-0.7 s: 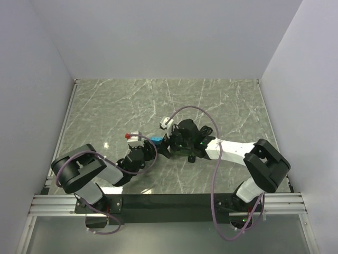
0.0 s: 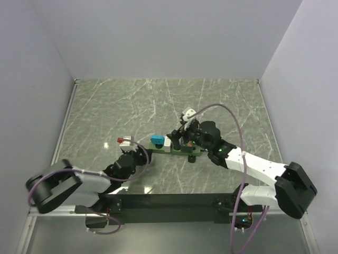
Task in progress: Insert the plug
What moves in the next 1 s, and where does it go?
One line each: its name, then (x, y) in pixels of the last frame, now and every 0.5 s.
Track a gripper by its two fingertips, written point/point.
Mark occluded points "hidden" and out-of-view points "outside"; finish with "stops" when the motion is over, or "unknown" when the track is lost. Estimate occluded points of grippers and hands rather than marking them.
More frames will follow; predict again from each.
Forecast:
robot's left gripper: (142, 149)/(152, 149) (121, 132)/(132, 128) (112, 124)/(125, 118)
robot's right gripper: (167, 134)/(180, 122) (197, 120)/(214, 116) (207, 116)/(224, 115)

